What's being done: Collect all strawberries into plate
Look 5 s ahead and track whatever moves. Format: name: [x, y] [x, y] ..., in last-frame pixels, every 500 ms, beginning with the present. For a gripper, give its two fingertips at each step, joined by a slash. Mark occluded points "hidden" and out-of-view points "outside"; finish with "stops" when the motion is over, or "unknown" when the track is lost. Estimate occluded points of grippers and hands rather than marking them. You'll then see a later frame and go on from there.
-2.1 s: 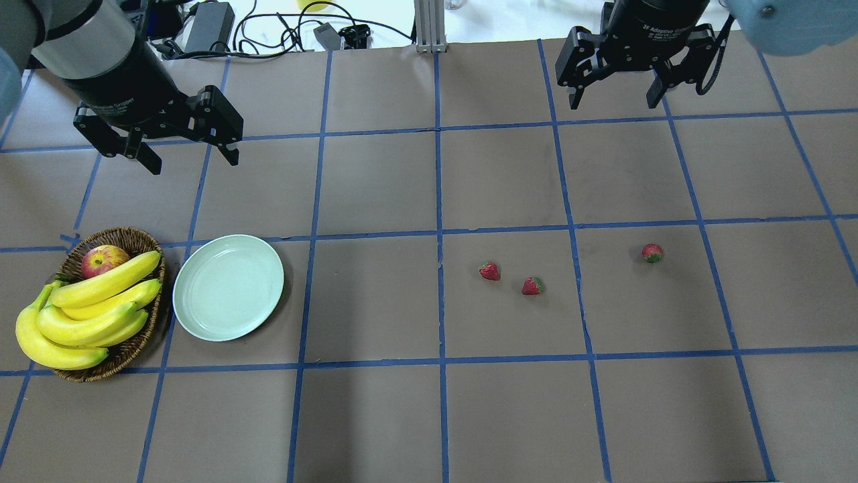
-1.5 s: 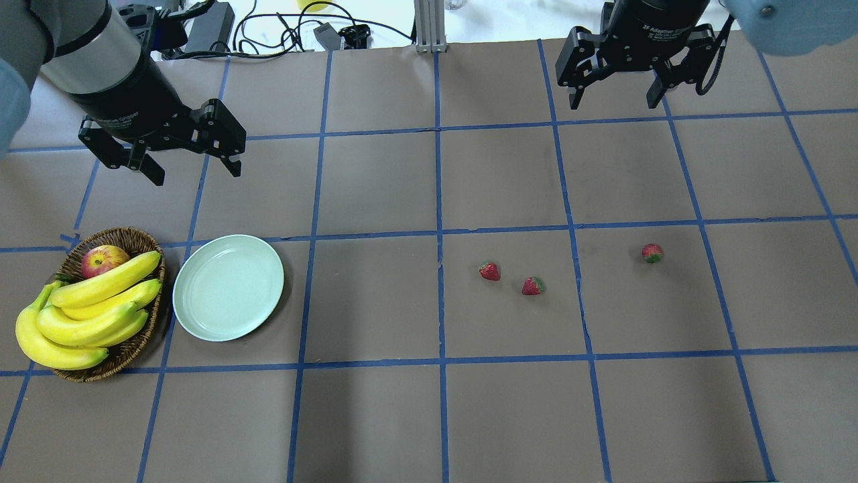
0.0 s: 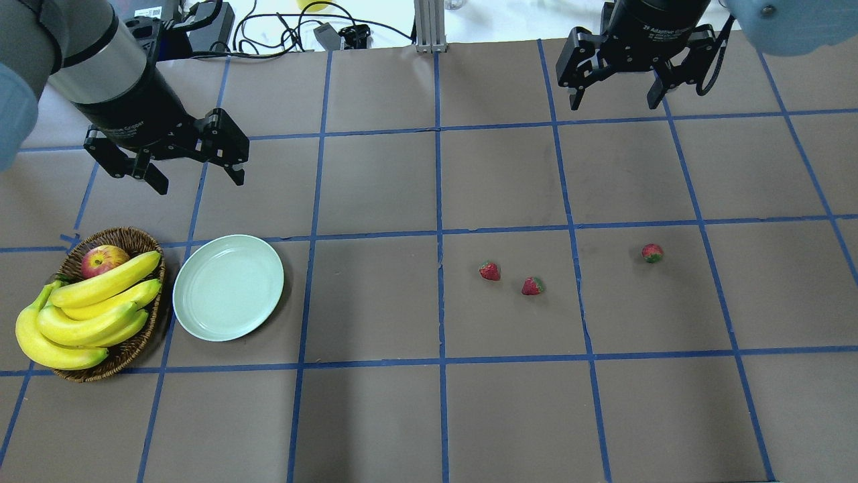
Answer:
robot's right gripper: [576, 104]/[648, 103] [576, 105]/[648, 104] [575, 107]/[647, 106] [558, 124]/[627, 120] [486, 189]/[543, 179] [465, 238]/[515, 227] [464, 275]/[508, 265] [472, 286]/[502, 279] [474, 281]/[499, 275] [480, 275]/[494, 273] [474, 273]/[497, 269]

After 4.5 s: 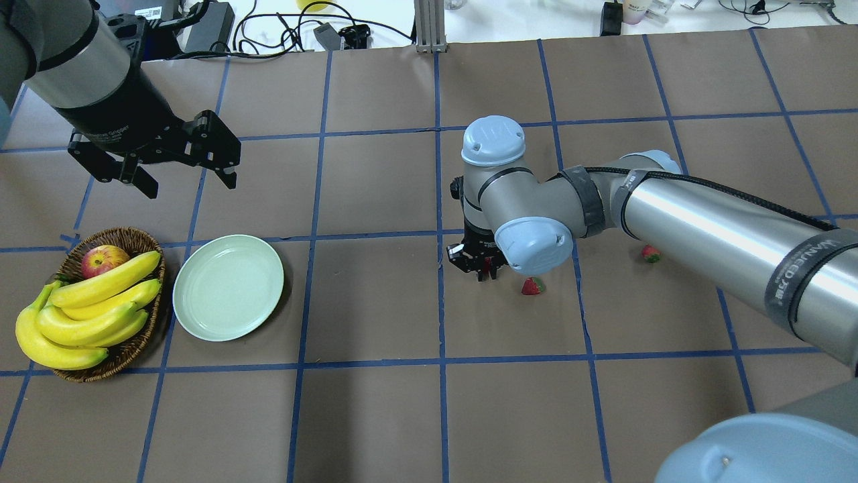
red strawberry: [487, 268] [483, 266] [480, 264] [476, 258] [444, 245] [387, 266] [383, 274] stops
robot's right gripper: [480, 275]/[494, 272] [473, 272]/[497, 269] [471, 262]/[491, 260] [464, 252]/[480, 252] [412, 242]/[428, 243] [376, 264]/[393, 265] [370, 262]/[408, 265] [417, 241]/[467, 239] [513, 260]/[565, 263] [518, 280]/[564, 287] [527, 285]/[546, 288]

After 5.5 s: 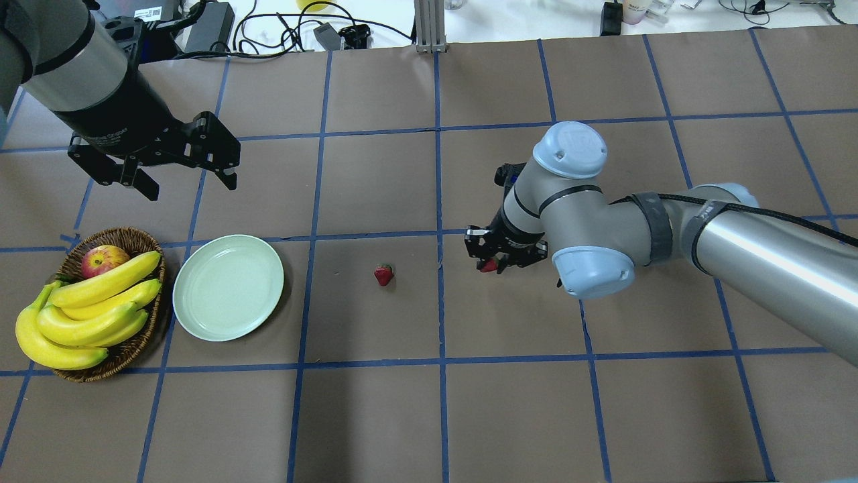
red strawberry: [488, 264] [417, 258] [405, 265] [399, 270] stops
robot's right gripper: [482, 263]/[500, 267] [407, 258]/[424, 262] [393, 258]/[427, 265] [415, 239]/[465, 246] [456, 223]/[508, 226] [469, 216]/[521, 218] [533, 196]/[585, 203] [590, 207]/[640, 212] [613, 244]/[659, 245] [625, 242]/[672, 242] [633, 258]/[674, 258]

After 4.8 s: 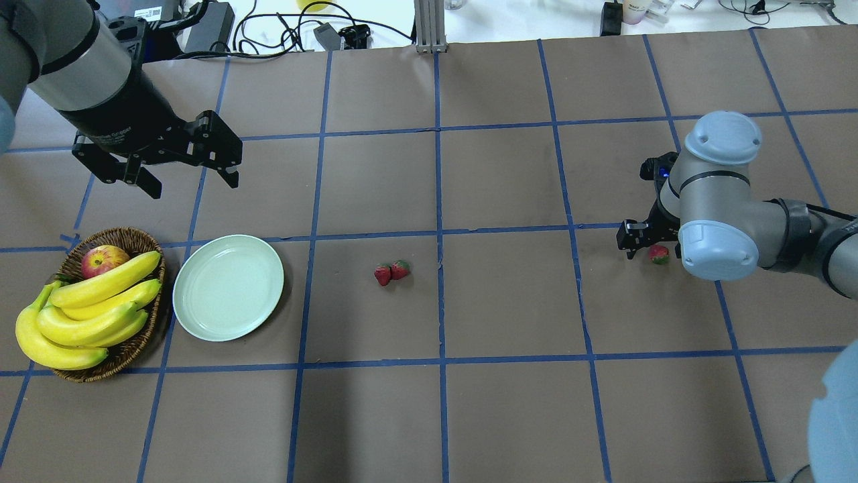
red strawberry: [658, 254] [658, 252] [623, 243] [531, 233] [406, 233] [393, 239] [364, 255] stops
robot's left gripper: [164, 192]/[234, 181] [164, 193]/[234, 182] [164, 192]/[235, 182] [166, 197]/[236, 186] [167, 202]/[237, 192] [168, 202]/[238, 192] [169, 202]/[238, 191] [166, 198]/[236, 187] [164, 177]/[233, 165] [163, 184]/[230, 171] [207, 186]/[267, 170]
robot's right gripper: [632, 251]/[678, 251] [645, 257]/[663, 257] [604, 246]/[622, 246] [479, 237]/[497, 241] [392, 235]/[409, 241] [379, 241]/[397, 248] [373, 240]/[407, 253] [386, 229]/[425, 241] [476, 175]/[533, 186] [565, 140]/[637, 141] [580, 124]/[661, 126]

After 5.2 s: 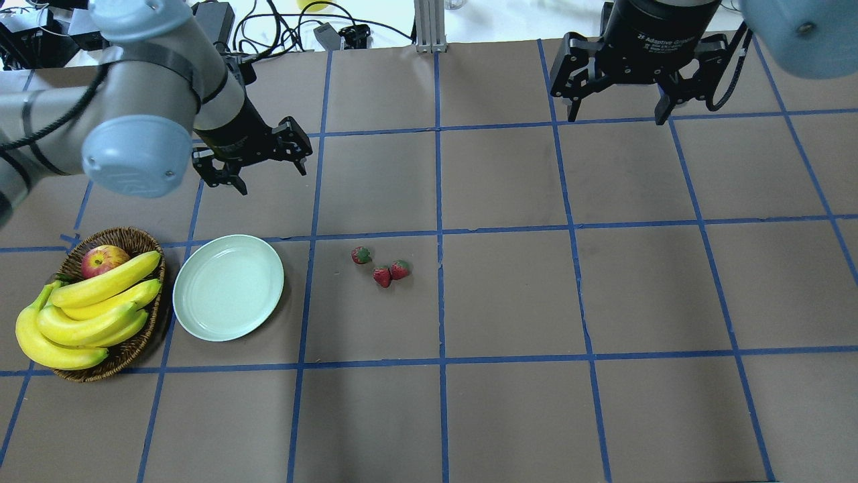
red strawberry: [362, 256] [362, 256] [362, 256] [362, 256] [362, 256] [362, 256] [363, 256] [363, 255] [365, 255] [364, 250] [342, 229]
robot's left gripper: [241, 188]/[295, 169] [299, 208]/[344, 184] [318, 235]/[358, 209] [333, 243]/[371, 218] [339, 249]/[373, 226] [342, 253]/[370, 235] [351, 254]/[366, 244] [350, 260]/[378, 241] [356, 264]/[380, 247] [360, 255]/[373, 246] [326, 229]/[340, 220]
robot's right gripper: [574, 116]/[654, 119] [569, 113]/[648, 117] [567, 114]/[646, 117] [565, 115]/[644, 116] [564, 114]/[642, 116] [558, 111]/[636, 113] [557, 110]/[635, 113] stops

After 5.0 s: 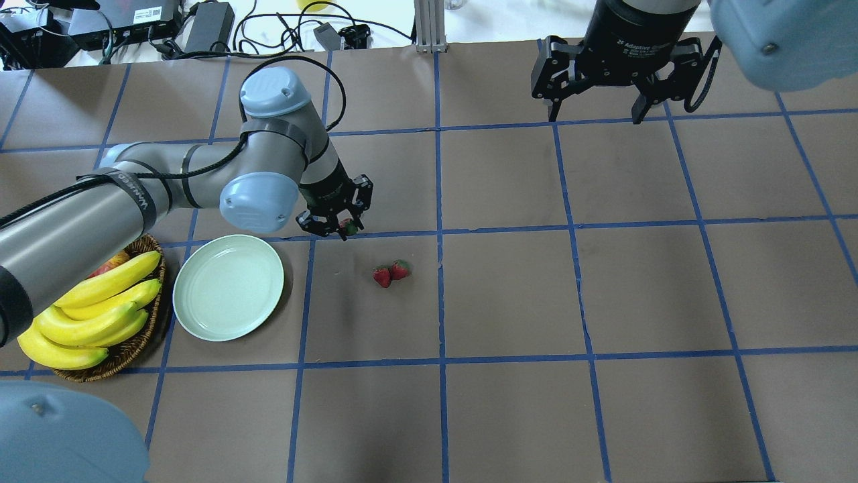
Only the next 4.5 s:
red strawberry: [349, 228] [281, 240] [213, 251] [204, 270] [231, 257] [233, 259] hidden hidden [233, 259] [233, 259]
robot's left gripper: [334, 231]/[348, 222] [243, 231]/[261, 225] [191, 267]/[210, 262] [193, 279]/[212, 273] [186, 268]/[226, 256] [250, 235]/[300, 222] [305, 240]/[354, 229] [338, 257]/[383, 249] [346, 265]/[390, 260] [357, 273]/[391, 270]

